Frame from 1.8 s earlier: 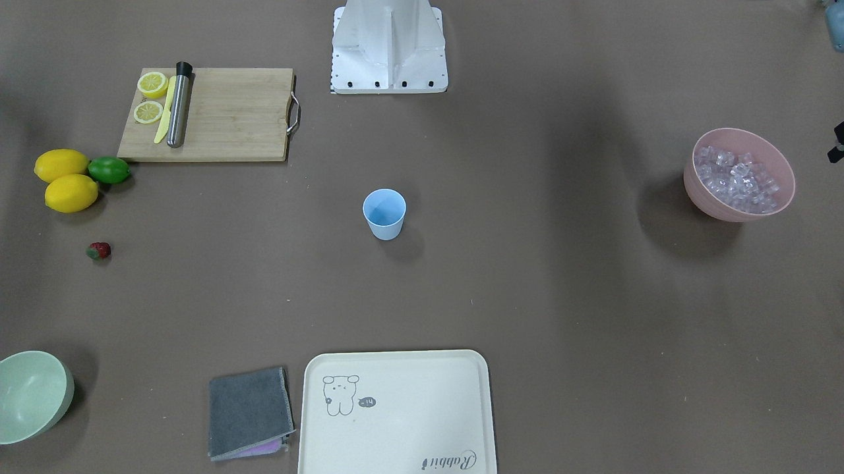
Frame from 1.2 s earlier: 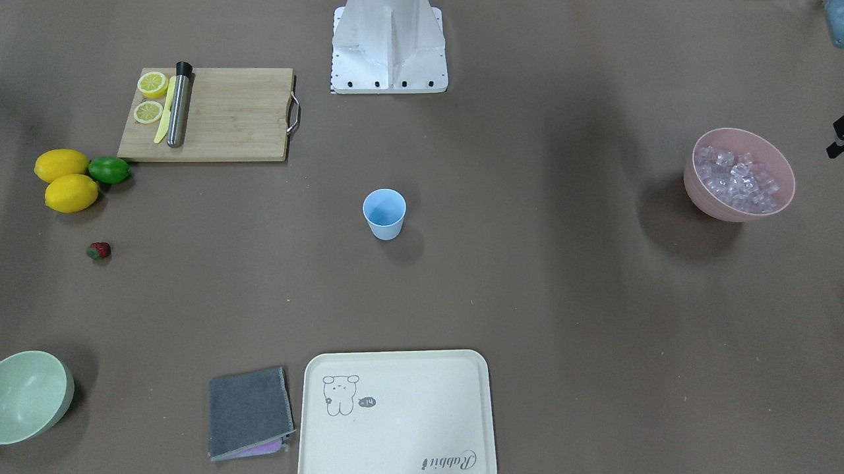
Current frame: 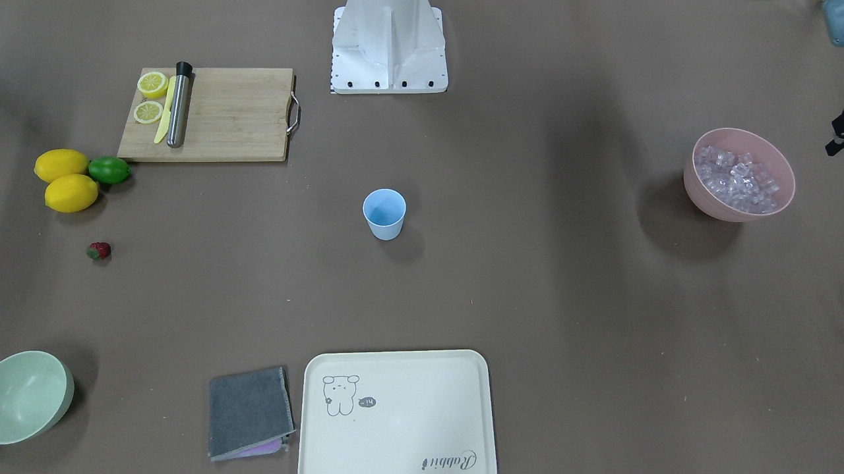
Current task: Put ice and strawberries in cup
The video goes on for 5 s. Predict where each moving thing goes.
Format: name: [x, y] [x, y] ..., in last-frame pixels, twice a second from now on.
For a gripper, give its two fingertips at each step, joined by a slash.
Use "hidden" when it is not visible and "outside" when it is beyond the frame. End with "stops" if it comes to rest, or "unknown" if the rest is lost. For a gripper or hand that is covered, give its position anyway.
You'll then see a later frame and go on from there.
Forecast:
robot's left gripper: outside/[830, 152] outside/[829, 150] outside/[827, 147] outside/[822, 148] [837, 161]/[794, 165] [790, 168]/[749, 167] [767, 171]/[734, 168] [769, 175]/[737, 172] [759, 175]/[728, 172] [749, 176]/[733, 174] [748, 175]/[734, 174]

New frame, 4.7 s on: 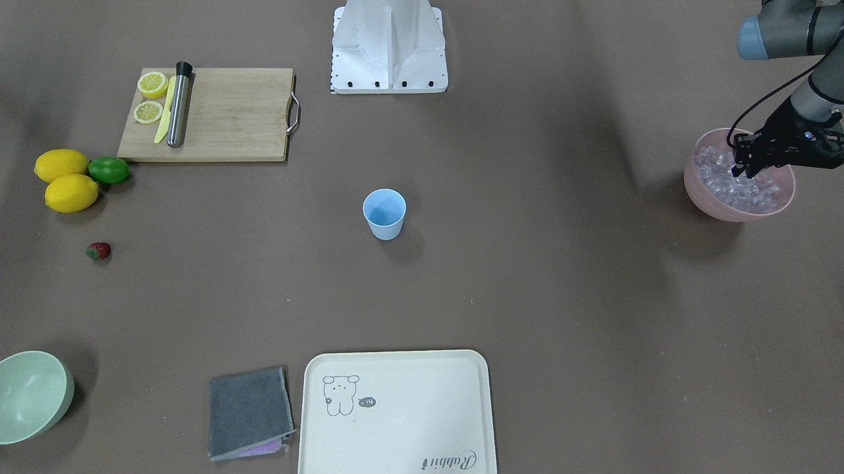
clear ice cube: [741, 174] [739, 173] [737, 173] [735, 171] [733, 166] [730, 160] [682, 168] [600, 186] [530, 197] [465, 206] [400, 215]
robot's left gripper: [746, 175]/[735, 174] [749, 175]/[734, 174] [754, 175]/[727, 172] [747, 174]/[722, 171] [741, 171]/[730, 170] [735, 161]/[725, 160] [723, 167]/[712, 166] [630, 187]/[619, 185] [499, 192]/[486, 191] [411, 198]/[398, 198] [407, 202]/[375, 202]

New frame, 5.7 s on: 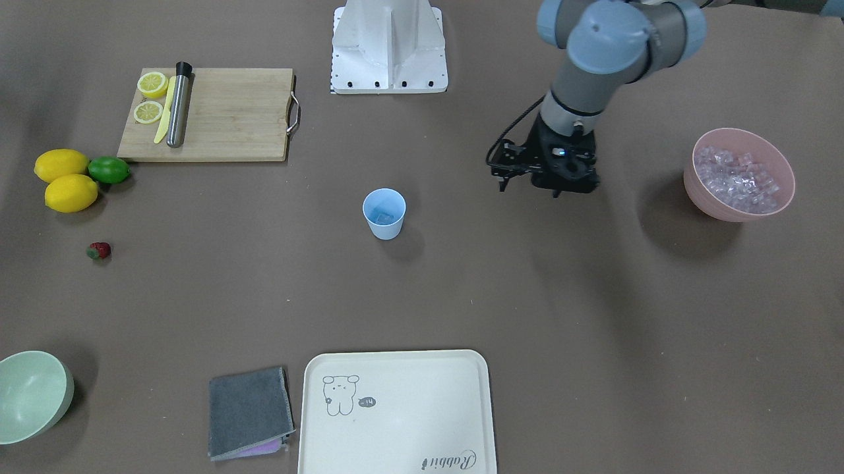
clear ice cube: [724, 159] [724, 159] [724, 159] [724, 159] [724, 159] [724, 159] [724, 159] [725, 159] [718, 160] [662, 167] [606, 174]
robot's left gripper: [552, 195]/[504, 189] [689, 180]/[643, 183] [762, 147]/[721, 152] [774, 154]/[737, 159] [765, 157]/[732, 162] [740, 156]/[711, 160] [738, 157]/[713, 161] [735, 158]/[715, 161] [729, 155]/[719, 157] [733, 144]/[722, 145] [677, 162]/[665, 163]

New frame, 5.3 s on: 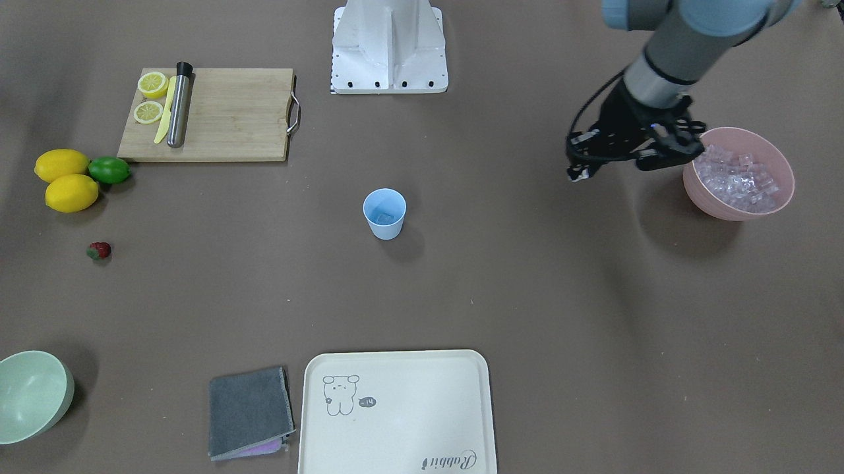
clear ice cube: [575, 178] [506, 192] [437, 207] [388, 217] stops
robot's left gripper: [586, 174]/[573, 176] [441, 190]/[427, 193] [397, 194]/[383, 196] [410, 187]/[365, 194] [487, 204]/[438, 205] [597, 229]/[544, 216] [700, 221]/[646, 202] [795, 197]/[741, 188] [806, 189]/[761, 185] [780, 194]/[744, 191] [763, 195]/[733, 193]

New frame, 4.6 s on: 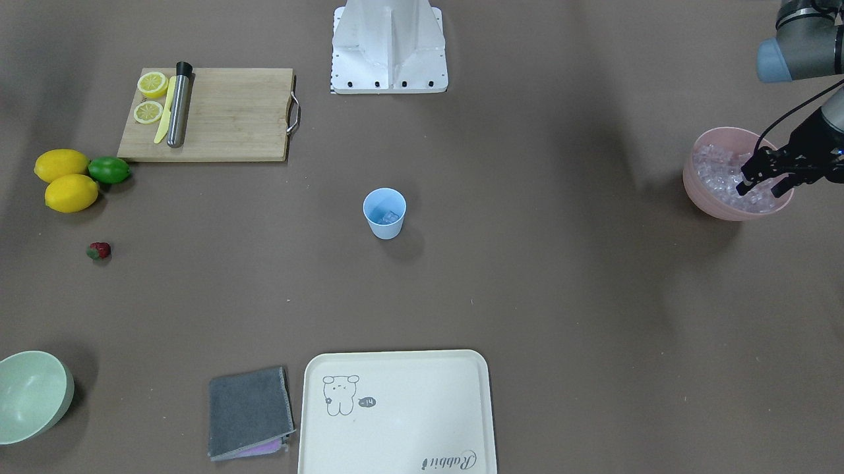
robot's left gripper: [775, 194]/[740, 192] [759, 196]/[731, 194] [752, 198]/[728, 196] [751, 197]/[729, 195] [750, 196]/[731, 195] [739, 195]/[734, 195] [732, 187]/[731, 187] [735, 186]/[733, 186] [749, 184]/[726, 179] [748, 181]/[724, 175] [742, 169]/[719, 165]

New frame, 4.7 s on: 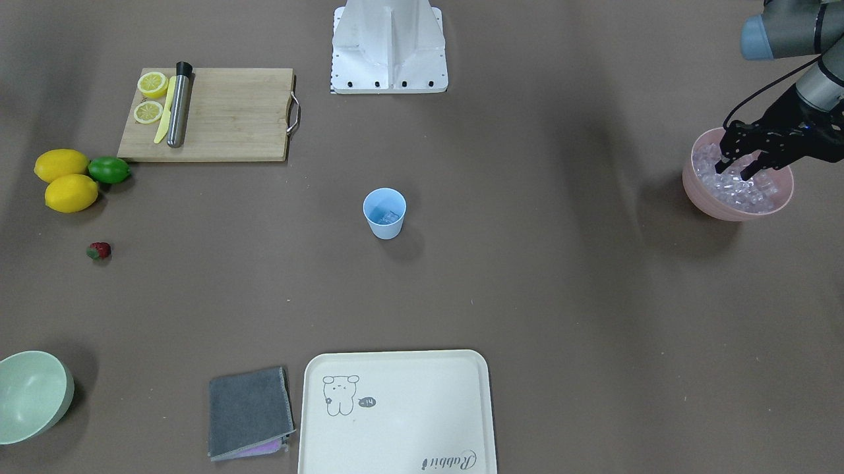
robot's left gripper: [742, 177]/[717, 171] [744, 162]/[722, 161] [737, 158]/[721, 163] [723, 157]/[712, 166] [717, 156]/[708, 167] [704, 160]/[696, 172] [705, 157]/[697, 169] [708, 154]/[700, 166] [703, 151]/[695, 163] stops

